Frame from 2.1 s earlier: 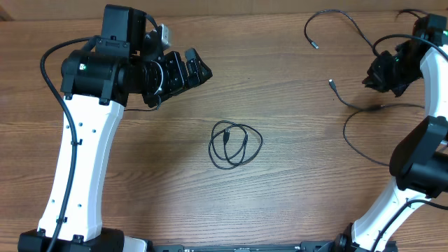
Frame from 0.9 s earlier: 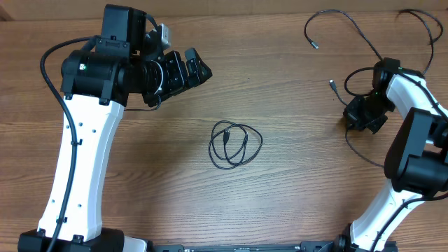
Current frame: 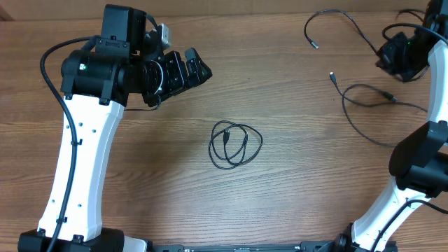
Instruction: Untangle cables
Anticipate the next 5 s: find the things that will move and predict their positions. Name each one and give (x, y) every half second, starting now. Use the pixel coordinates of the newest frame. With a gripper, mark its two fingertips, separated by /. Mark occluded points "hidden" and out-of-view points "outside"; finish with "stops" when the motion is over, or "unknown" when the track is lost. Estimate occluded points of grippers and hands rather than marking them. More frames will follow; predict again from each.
loosely looped black cable: (385, 111) (385, 111) (385, 111) (385, 111) (376, 97) (374, 93) stops
robot's left gripper: (177, 89)/(210, 73) (175, 89)/(208, 73) (175, 89)/(208, 73) (175, 89)/(208, 73) (175, 89)/(208, 73) (174, 89)/(207, 73) (177, 90)/(210, 79) (136, 127)/(177, 114) (133, 138)/(175, 124) (136, 134)/(177, 120) (141, 132)/(180, 119)
robot's right gripper: (378, 65)/(378, 65) (395, 76)/(415, 100) (418, 116)/(437, 143) (404, 141)/(411, 151) (399, 115)/(399, 115) (403, 83)/(417, 112) (427, 55)/(444, 90) (365, 59)/(401, 83) (264, 125)/(298, 132) (260, 138)/(279, 146) (249, 147)/(267, 157)

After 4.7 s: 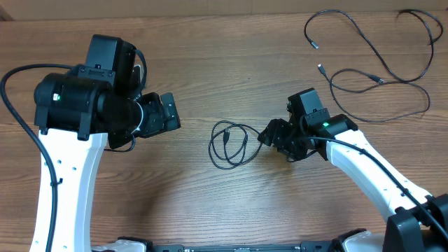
coiled black USB cable: (234, 144) (234, 144) (234, 144) (234, 144) (232, 139) (230, 131) (234, 102) (240, 90) (237, 94) (258, 86) (263, 84)
robot's left gripper: (139, 133)/(178, 120) (143, 131)/(178, 119) (152, 130)/(180, 122) (179, 147)/(209, 146) (155, 160)/(192, 152) (157, 153)/(197, 144) (168, 145)/(207, 139) (193, 105)/(230, 108) (212, 95)/(225, 96) (210, 96)/(217, 97) (209, 96)/(235, 101)
robot's right gripper: (260, 140)/(277, 149) (249, 146)/(267, 157) (252, 150)/(266, 159) (253, 150)/(261, 155) (252, 151)/(252, 151) (245, 114)/(245, 114) (248, 77)/(248, 77) (248, 65)/(248, 65) (246, 66)/(246, 66) (274, 60)/(274, 60) (257, 58)/(257, 58)

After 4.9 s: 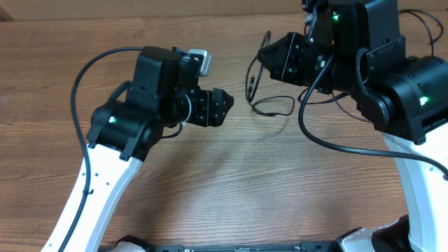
coiled black USB cable: (266, 83) (242, 96) (247, 94) (251, 87) (240, 89) (237, 91) (215, 78) (237, 102) (230, 120) (219, 137) (215, 150)
robot's left gripper: (206, 95)/(232, 101) (224, 96)/(235, 98) (218, 100)/(222, 101) (210, 92)/(234, 97) (226, 87)/(240, 91) (229, 95)/(230, 96) (218, 81)/(220, 81) (207, 100)/(215, 100) (183, 104)/(221, 103) (144, 109)/(180, 93) (144, 113)/(180, 96)
robot's right gripper: (260, 57)/(260, 57) (247, 66)/(247, 66) (272, 61)/(272, 61) (262, 56)/(262, 56) (250, 60)/(250, 60) (260, 56)/(260, 56) (261, 48)/(261, 48) (266, 59)/(266, 59) (257, 72)/(257, 72) (249, 96)/(249, 96) (231, 122)/(234, 122)

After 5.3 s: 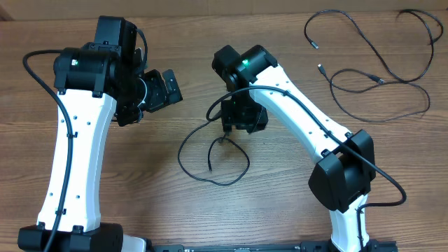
coiled black USB cable: (214, 153) (214, 153) (215, 151) (215, 150) (216, 148) (214, 160) (215, 162) stops
robot's left gripper: (144, 114)/(180, 97) (144, 113)/(180, 97) (144, 114)/(180, 97) (144, 113)/(180, 97) (144, 114)/(180, 97) (144, 114)/(180, 98) (144, 115)/(180, 98) (142, 115)/(178, 98) (147, 122)/(182, 110) (147, 146)/(182, 136) (145, 173)/(177, 162)
robot's right gripper: (229, 134)/(249, 132) (220, 131)/(250, 129) (222, 129)/(239, 129) (229, 128)/(229, 128) (227, 134)/(227, 134) (220, 154)/(220, 154) (235, 159)/(249, 163) (256, 145)/(287, 149) (238, 153)/(271, 150) (248, 137)/(281, 139) (248, 131)/(281, 134)

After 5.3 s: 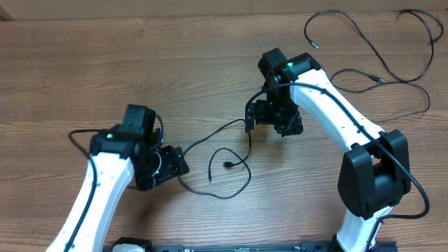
coiled black USB cable: (218, 162) (218, 162) (217, 162) (217, 163) (218, 165) (218, 166) (218, 167) (224, 162) (295, 139) (367, 115) (409, 134)
robot's left gripper: (162, 181)/(187, 170) (165, 181)/(191, 170) (163, 177)/(189, 166) (164, 178)/(192, 168) (164, 176)/(193, 167) (164, 175)/(194, 165) (164, 175)/(194, 165) (164, 175)/(194, 165) (195, 169)/(217, 165) stops
robot's right gripper: (248, 131)/(281, 135) (239, 138)/(271, 139) (240, 151)/(249, 151) (237, 160)/(254, 160) (242, 177)/(265, 177) (248, 178)/(259, 179) (250, 177)/(251, 177) (260, 169)/(260, 169) (321, 112)/(321, 112) (393, 121)/(393, 121) (434, 136)/(434, 136)

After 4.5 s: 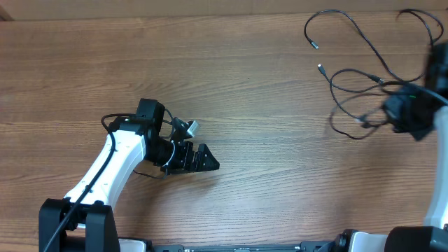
coiled black USB cable: (367, 115) (409, 134) (387, 138) (389, 153) (391, 156) (391, 156) (391, 156) (391, 156) (391, 156) (389, 155) (395, 161)
robot's right gripper: (393, 121)/(393, 121) (434, 136)/(434, 136) (408, 147)/(408, 147) (417, 134)/(433, 166) (394, 134)/(409, 165) (341, 126)/(363, 149) (349, 136)/(356, 143) (350, 130)/(357, 136) (341, 129)/(354, 137) (344, 139)/(345, 140) (350, 141)/(350, 141)

